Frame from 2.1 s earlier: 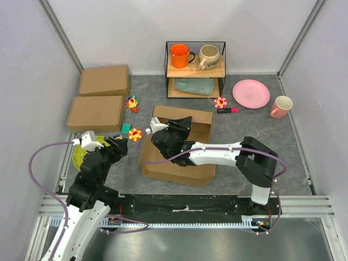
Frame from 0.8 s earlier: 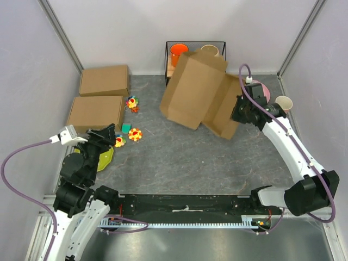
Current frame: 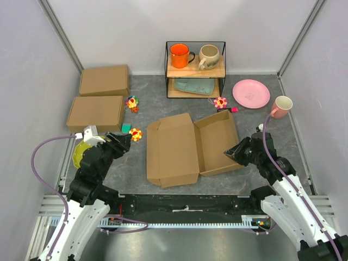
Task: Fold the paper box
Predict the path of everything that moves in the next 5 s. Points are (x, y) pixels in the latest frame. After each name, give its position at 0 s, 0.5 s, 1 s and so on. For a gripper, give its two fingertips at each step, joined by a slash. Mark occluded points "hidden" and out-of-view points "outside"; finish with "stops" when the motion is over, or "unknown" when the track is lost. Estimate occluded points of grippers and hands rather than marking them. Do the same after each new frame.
brown paper box with hinged lid: (193, 149) (191, 149) (190, 148) (193, 148) (195, 147) (191, 138) (185, 125) (209, 113) (205, 116) (199, 112) (199, 113)
robot's left gripper: (121, 139)/(130, 134) (124, 140)/(133, 135) (126, 142)/(135, 137) (126, 142)/(134, 137) (126, 142)/(134, 138) (118, 134)/(127, 129) (114, 132)/(123, 128) (112, 135)/(122, 129) (117, 139)/(127, 133) (119, 138)/(128, 132) (122, 136)/(133, 129)
robot's right gripper: (226, 152)/(227, 153) (237, 123)/(248, 127) (214, 118)/(229, 115) (226, 122)/(232, 119) (231, 124)/(231, 124) (244, 120)/(244, 120) (237, 143)/(237, 143) (239, 151)/(239, 151) (232, 153)/(232, 153) (226, 132)/(230, 142) (230, 124)/(242, 131)

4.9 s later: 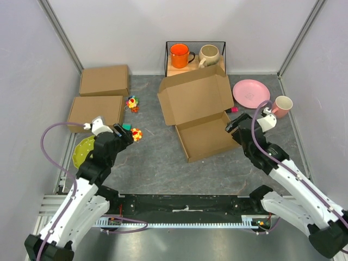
orange and yellow flower toy: (135, 134) (135, 134) (135, 134) (134, 134) (134, 134) hidden hidden hidden hidden (198, 127) (198, 127)
robot's left gripper: (119, 138)/(130, 132) (131, 131)/(142, 126) (131, 135)/(144, 128) (128, 137)/(140, 129) (133, 135)/(137, 132) (137, 127)/(139, 125) (185, 122)/(188, 123) (199, 120)/(202, 123) (198, 119)/(206, 126) (155, 130)/(166, 131) (141, 143)/(150, 143)
robot's right gripper: (230, 123)/(241, 132) (224, 131)/(237, 133) (223, 134)/(236, 134) (221, 134)/(234, 134) (221, 134)/(234, 134) (221, 134)/(234, 134) (227, 130)/(241, 129) (239, 129)/(254, 130) (249, 129)/(266, 131) (232, 127)/(249, 131) (234, 123)/(247, 129)

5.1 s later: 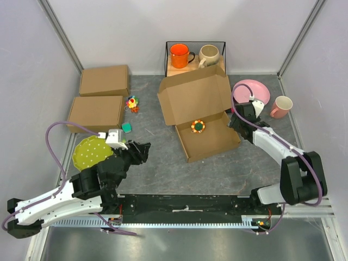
brown paper box with hinged lid: (199, 113) (194, 113) (195, 114) (195, 115) (193, 121) (190, 132) (187, 142) (187, 142) (187, 140) stops
orange and yellow flower toy: (198, 127) (191, 126) (191, 127) (191, 127) (189, 134) (184, 145) (180, 156) (181, 155) (182, 153) stops
robot's left gripper: (140, 143)/(149, 142) (142, 142)/(155, 141) (137, 110)/(153, 105) (152, 100)/(165, 99) (158, 94)/(167, 94) (166, 100)/(166, 100) (157, 122)/(157, 122) (150, 121)/(150, 121) (152, 121)/(152, 121) (155, 124)/(155, 124) (155, 123)/(157, 124)
robot's right gripper: (233, 123)/(246, 129) (216, 141)/(226, 143) (219, 141)/(233, 144) (220, 129)/(236, 132) (221, 131)/(237, 133) (222, 131)/(237, 133) (230, 123)/(246, 126) (222, 127)/(237, 128) (215, 125)/(229, 125) (217, 123)/(220, 123) (216, 126)/(217, 126)

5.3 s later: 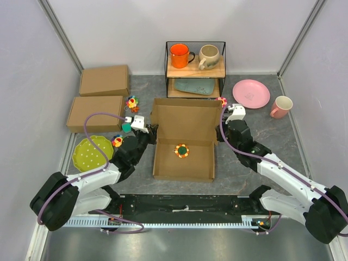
robot's left gripper: (155, 123)/(157, 124) (147, 116)/(159, 117) (143, 108)/(156, 112) (156, 107)/(161, 109) (158, 108)/(158, 108) (155, 108)/(155, 108) (153, 113)/(153, 113) (156, 119)/(156, 119) (159, 121)/(159, 121) (160, 120)/(161, 121) (162, 122)/(163, 122)
robot's right gripper: (217, 127)/(217, 127) (219, 127)/(219, 127) (219, 127)/(219, 127) (218, 128)/(218, 128) (216, 124)/(223, 123) (215, 117)/(224, 116) (216, 123)/(218, 122) (217, 124)/(217, 124) (220, 123)/(220, 123) stops

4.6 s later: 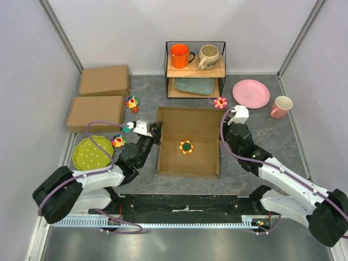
brown paper box with hinged lid: (190, 142) (191, 142) (191, 140) (193, 141) (194, 138) (192, 132) (189, 131) (189, 136) (190, 140) (187, 142) (185, 143)
orange and yellow flower toy: (186, 147) (188, 148) (188, 147) (190, 148) (191, 144) (188, 137) (186, 131) (188, 131) (188, 134) (187, 135) hidden
robot's left gripper: (160, 120)/(161, 121) (163, 121)/(163, 122) (164, 118)/(165, 118) (167, 120)/(167, 120) (168, 118)/(169, 118) (169, 110)/(170, 110) (165, 115)/(166, 115) (164, 126)/(166, 126) (162, 126)/(165, 126) (155, 128)/(159, 128) (142, 137)/(145, 138)
robot's right gripper: (221, 124)/(222, 124) (220, 124)/(221, 124) (219, 125)/(222, 125) (220, 124)/(224, 124) (220, 121)/(224, 122) (218, 117)/(221, 117) (214, 113)/(218, 113) (208, 123)/(216, 122) (214, 124)/(227, 123) (220, 123)/(234, 121) (203, 118)/(215, 116)

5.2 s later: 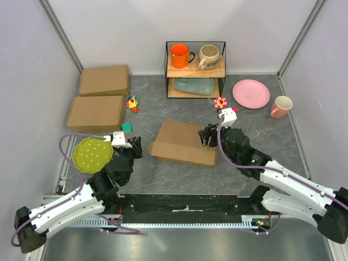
brown paper box with hinged lid: (184, 143) (185, 145) (186, 149) (190, 147) (192, 147) (192, 147) (193, 146) (194, 149) stops
robot's left gripper: (137, 137)/(139, 137) (146, 134)/(159, 134) (154, 148)/(164, 148) (163, 145)/(168, 145) (158, 152)/(165, 150) (155, 144)/(164, 141) (167, 140)/(168, 139) (167, 142)/(168, 142) (155, 141)/(162, 139) (156, 152)/(156, 152) (160, 151)/(160, 151)
robot's right gripper: (199, 130)/(210, 127) (205, 145)/(218, 143) (206, 159)/(218, 159) (208, 156)/(218, 157) (212, 152)/(226, 154) (220, 138)/(231, 141) (216, 140)/(220, 141) (214, 141)/(222, 143) (219, 136)/(232, 139) (229, 154)/(229, 154) (226, 154)/(226, 154)

